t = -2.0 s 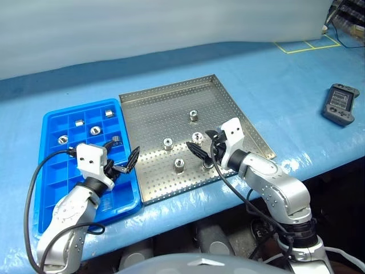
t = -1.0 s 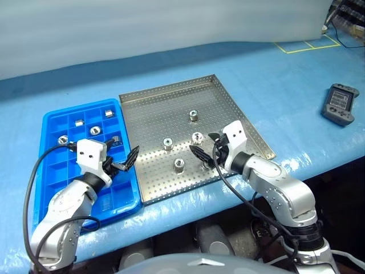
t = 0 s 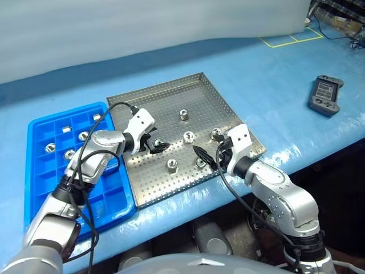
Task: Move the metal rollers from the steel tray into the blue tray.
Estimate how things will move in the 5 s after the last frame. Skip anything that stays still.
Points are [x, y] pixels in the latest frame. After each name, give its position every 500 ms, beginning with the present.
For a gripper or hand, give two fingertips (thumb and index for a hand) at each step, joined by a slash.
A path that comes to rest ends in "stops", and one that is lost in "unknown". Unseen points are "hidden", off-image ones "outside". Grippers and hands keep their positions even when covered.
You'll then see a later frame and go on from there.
shiny metal roller: [159, 144] [156, 148] [124, 116] [67, 149] hidden [56, 175] [47, 184] [44, 187] [45, 186] [47, 184] [58, 174]
shiny metal roller: [172, 166] [168, 166] [171, 166] [180, 165] [181, 165] [177, 165] [170, 165] [167, 170] [167, 173] [163, 164] [120, 167]
shiny metal roller: [188, 138] [184, 137] [186, 137] [198, 139] [199, 139] [195, 138] [186, 138] hidden [184, 137] [186, 137] [195, 138]
shiny metal roller: [184, 115] [179, 114] [181, 115] [196, 116] [196, 116] [191, 115] [181, 115] [178, 115] [179, 115] [181, 115] [191, 116]
shiny metal roller: [216, 134] [211, 134] [214, 134] hidden hidden [221, 136] [213, 134] hidden [211, 134] [214, 134] [224, 137]
left gripper: [157, 128]/[171, 144] [156, 141]/[167, 152] [117, 111]/[135, 111] [58, 145]/[74, 144] [52, 156]/[77, 155] [121, 119]/[144, 128] [160, 140]/[171, 161] [169, 162]/[174, 181] [165, 166]/[171, 180] [157, 159]/[167, 170] [113, 163]/[126, 170]
right gripper: [193, 146]/[213, 135] [194, 145]/[216, 135] [189, 144]/[210, 134] [182, 147]/[201, 134] [182, 148]/[200, 136] [192, 146]/[211, 135] [199, 148]/[219, 137] [198, 148]/[218, 136] [195, 148]/[215, 136] [192, 147]/[213, 135] [186, 149]/[204, 137]
human hand: outside outside outside [360, 255]/[356, 251] [334, 219]/[329, 217] [334, 214]/[323, 208] [219, 156]/[207, 151] [192, 154]/[181, 147] [244, 105]/[231, 96] [253, 112]/[247, 107] outside

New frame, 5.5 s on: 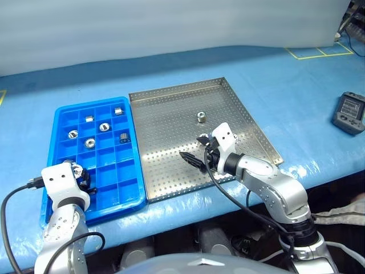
shiny metal roller: [69, 165] [72, 163] [75, 161] [74, 161] hidden hidden [48, 182] [51, 180] [52, 178] stops
shiny metal roller: [76, 171] [80, 170] [83, 168] [93, 177] [90, 182] [82, 189] [73, 198] [75, 197] [76, 195] stops
shiny metal roller: [204, 139] [207, 139] [209, 140] [207, 139] [205, 139] [197, 138] [186, 136] [188, 136] [189, 136] [190, 135] [166, 135]
shiny metal roller: [201, 117] [204, 117] [207, 117] [205, 117] [203, 116] [193, 116] [181, 115] hidden hidden [186, 115] [186, 115]
shiny metal roller: [234, 139] [236, 140] [238, 141] [236, 140] [234, 139] [225, 137] [214, 134] hidden hidden hidden hidden
left gripper: [68, 168]/[85, 170] [72, 167]/[92, 169] [75, 164]/[100, 168] [78, 164]/[104, 164] [62, 146]/[91, 143] [110, 147]/[129, 147] [167, 154]/[172, 158] [157, 154]/[176, 170] stops
right gripper: [179, 152]/[196, 138] [179, 152]/[196, 138] [181, 152]/[198, 139] [182, 152]/[199, 139] [180, 152]/[197, 139] [189, 146]/[204, 136] [198, 138]/[212, 134] [192, 140]/[208, 135] stops
human hand: outside outside outside outside outside outside [225, 118]/[220, 116] [189, 140]/[178, 134] [182, 140]/[173, 136] [196, 139]/[182, 136] [191, 108]/[182, 96]

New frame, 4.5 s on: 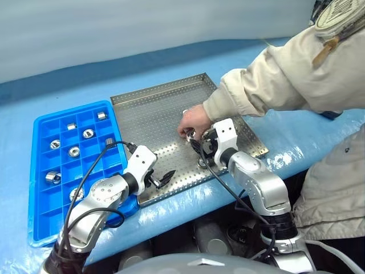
shiny metal roller: [54, 178] [54, 178] [55, 176] [66, 167] [70, 164] [72, 162] [87, 152] [90, 150] [92, 148] hidden [59, 172]
shiny metal roller: [77, 195] [77, 195] [78, 194] hidden hidden hidden [104, 172] [107, 170] [109, 169] [103, 174] hidden
shiny metal roller: [190, 135] [166, 135] [168, 134] [177, 135] [177, 135] [167, 132] [129, 128] [127, 142] [128, 145] [121, 151] hidden
shiny metal roller: [203, 162] [203, 162] [204, 162] [212, 166] hidden hidden [229, 171] [230, 172] [231, 173] hidden [206, 164]
shiny metal roller: [186, 115] [186, 115] [188, 115] [199, 116] [203, 116] [206, 117] [220, 120] [223, 121] [224, 122] [215, 120] [199, 117]
shiny metal roller: hidden hidden [220, 134] [231, 138] [234, 140] [236, 141] [250, 147] [253, 149] [254, 150] [245, 146] [230, 140]
left gripper: [157, 154]/[176, 170] [157, 154]/[176, 171] [141, 136]/[164, 147] [129, 136]/[154, 145] [126, 139]/[153, 147] [108, 140]/[137, 144] [56, 164]/[92, 158] [60, 163]/[96, 156] [67, 156]/[102, 152] [97, 135]/[127, 140] [145, 125]/[161, 143]
right gripper: [190, 139]/[205, 134] [189, 140]/[205, 134] [177, 129]/[191, 124] [165, 133]/[176, 124] [168, 135]/[177, 126] [158, 132]/[167, 123] [120, 134]/[131, 122] [120, 148]/[131, 136] [116, 150]/[131, 136] [137, 125]/[156, 116] [178, 140]/[199, 128]
human hand: [196, 139]/[182, 136] [191, 108]/[182, 96] [334, 193]/[333, 188] outside outside outside outside outside outside outside outside

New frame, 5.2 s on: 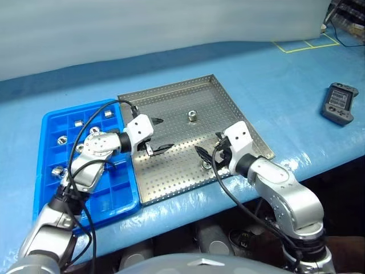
shiny metal roller: [59, 172] [46, 186] [31, 202] [28, 205] [42, 189] [67, 167] [86, 153] [89, 151] [84, 154] [78, 159] [71, 163]
shiny metal roller: hidden hidden [58, 217] hidden hidden hidden [103, 173] [105, 172] [101, 175] [96, 179] [91, 183]
shiny metal roller: hidden hidden [71, 180] [68, 183] hidden hidden [122, 149] [124, 148] [122, 148] hidden hidden
shiny metal roller: [206, 164] [197, 163] [186, 161] [180, 159] [152, 122] [100, 148] [69, 178] [75, 183] hidden hidden [70, 205]
shiny metal roller: [193, 116] [179, 115] [164, 115] [161, 115] [176, 115] [200, 118] [218, 121] [221, 121] [217, 120] [211, 119] [205, 118]
shiny metal roller: [224, 137] [211, 134] [197, 131] [195, 131] hidden hidden [248, 147] [251, 148] [247, 146] [241, 144] [236, 141]
left gripper: [164, 120]/[175, 144] [182, 135]/[182, 159] [198, 151]/[189, 175] [191, 154]/[188, 169] [156, 112]/[165, 122] [96, 138]/[112, 142] [61, 170]/[79, 167] [65, 177]/[87, 173] [76, 171]/[104, 170] [111, 155]/[138, 161] [147, 139]/[172, 151]
right gripper: [194, 146]/[216, 134] [198, 155]/[221, 142] [200, 163]/[222, 151] [195, 160]/[218, 147] [179, 156]/[199, 140] [155, 165]/[169, 143] [137, 175]/[147, 148] [136, 177]/[146, 150] [148, 164]/[162, 142] [172, 139]/[191, 128] [195, 114]/[220, 113]

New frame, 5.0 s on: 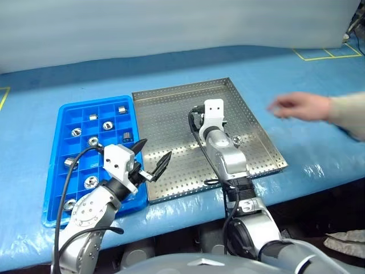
shiny metal roller: [71, 163] [71, 163] [71, 163] [71, 163] [72, 162] [75, 161] [76, 160] [76, 159] [81, 156] [81, 156] [78, 158]
shiny metal roller: hidden [108, 154] [108, 155] [108, 155] [109, 154] [112, 153] [113, 153] stops
shiny metal roller: [70, 205] [70, 206] [70, 206] [70, 206] [71, 205] [73, 203] [74, 202] stops
shiny metal roller: [205, 118] [203, 118] [174, 137] [167, 142] [168, 142] [171, 142] [173, 141] [172, 136] [145, 132] [137, 143] [136, 159]
shiny metal roller: [236, 141] [236, 141] [236, 141] [236, 141] [237, 142] [239, 143] [240, 144] [241, 144] stops
left gripper: [147, 139]/[172, 151] [150, 140]/[174, 153] [152, 141]/[176, 154] [153, 141]/[177, 154] [152, 142]/[176, 154] [140, 145]/[165, 156] [134, 147]/[160, 157] [132, 152]/[158, 162] [115, 157]/[144, 164] [119, 157]/[147, 164] [129, 155]/[156, 165]
right gripper: [195, 114]/[220, 113] [195, 116]/[220, 114] [193, 117]/[219, 115] [191, 117]/[215, 114] [163, 127]/[182, 118] [155, 139]/[172, 129] [161, 140]/[173, 131] [161, 135]/[172, 126] [132, 134]/[144, 124] [142, 130]/[155, 120] [163, 125]/[178, 116]
human hand: [275, 114]/[267, 108] [213, 113]/[204, 108] [182, 139]/[167, 138] [240, 99]/[226, 93] outside outside outside outside outside outside outside

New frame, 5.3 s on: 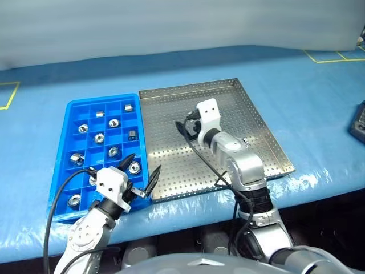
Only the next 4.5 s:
shiny metal roller: [77, 159] [68, 166] [68, 167] [75, 161] [84, 155] [94, 148] [98, 147] [98, 147] hidden [98, 147]
shiny metal roller: [95, 179] [88, 185] [88, 185] [94, 181] [101, 175] [110, 169] [113, 168] [113, 168] [113, 168] [110, 146]
shiny metal roller: [114, 152] [106, 156] [106, 156] [112, 153] [119, 150] [129, 146] [132, 144] hidden hidden [132, 145]
shiny metal roller: [75, 201] [67, 209] [67, 209] hidden hidden [88, 188] [92, 186] stops
shiny metal roller: [242, 143] [231, 141] [231, 142] [190, 141] [139, 140] [128, 173] [129, 186] stops
left gripper: [135, 154]/[161, 165] [154, 151]/[177, 167] [154, 152]/[177, 168] [126, 163]/[153, 172] [92, 176]/[124, 176] [77, 194]/[113, 190] [83, 190]/[117, 187] [85, 189]/[119, 186] [87, 190]/[120, 188] [88, 190]/[121, 189]
right gripper: [176, 122]/[191, 114] [214, 136]/[229, 128] [221, 140]/[233, 132] [181, 144]/[193, 133] [132, 148]/[145, 134] [122, 183]/[131, 164] [122, 197]/[126, 171] stops
human hand: outside outside outside outside [351, 186]/[344, 180] [181, 117]/[176, 114] [133, 154]/[127, 150] [124, 178]/[116, 171] [114, 171]/[103, 166] [110, 147]/[105, 140]

